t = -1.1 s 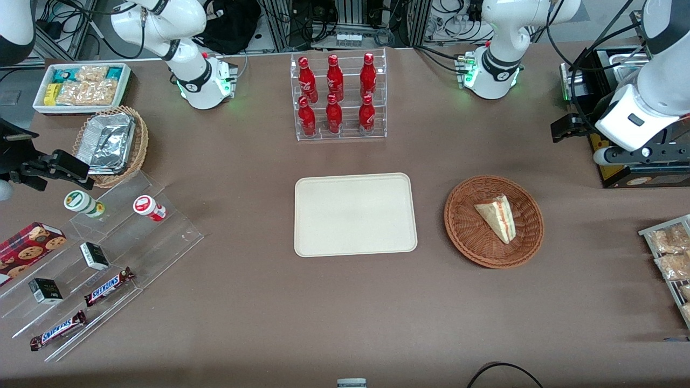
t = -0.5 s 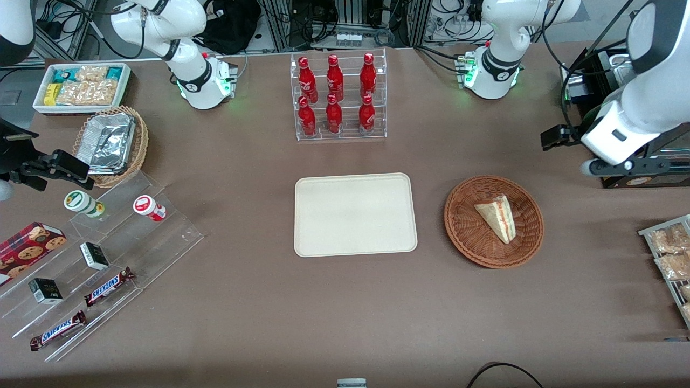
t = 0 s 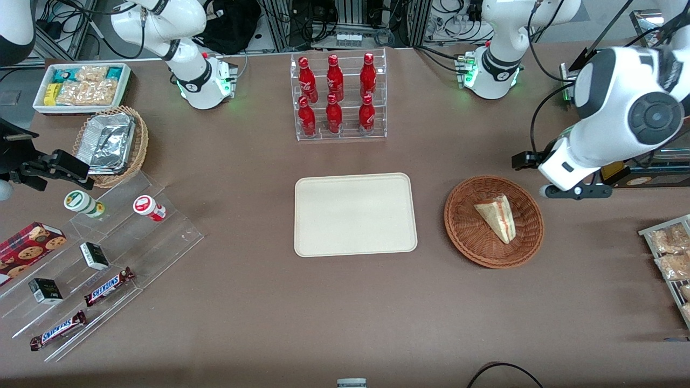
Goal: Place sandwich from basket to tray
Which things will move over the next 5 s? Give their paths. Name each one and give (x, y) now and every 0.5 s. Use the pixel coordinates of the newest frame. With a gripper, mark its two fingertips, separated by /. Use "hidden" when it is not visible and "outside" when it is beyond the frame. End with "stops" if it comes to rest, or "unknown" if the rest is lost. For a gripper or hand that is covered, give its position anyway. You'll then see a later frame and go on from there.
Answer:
triangular sandwich: (497, 218) (497, 218) (497, 218) (497, 218) (497, 218) (497, 218) (484, 218) (454, 215) (423, 212) (382, 215) (359, 214)
gripper: (519, 167)/(556, 166) (506, 179)/(539, 178) (500, 193)/(531, 187) (494, 206)/(518, 193) (490, 213)/(510, 196) (494, 211)/(502, 203) (490, 200)/(496, 196) (465, 190)/(470, 188) (419, 193)/(424, 192) (377, 198)/(382, 197) (357, 197)/(361, 196)

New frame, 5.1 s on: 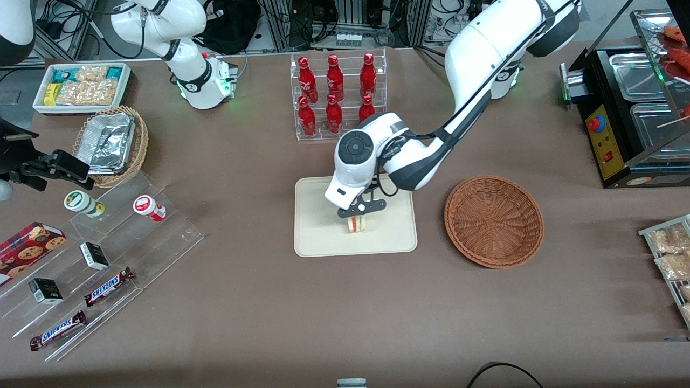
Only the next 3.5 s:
gripper: (353, 196)/(358, 195) (351, 200)/(355, 199) (341, 205)/(361, 200) (355, 198)/(386, 189) (401, 212)/(432, 198) (442, 222)/(475, 206) (478, 201)/(515, 192) (527, 162)/(569, 160)

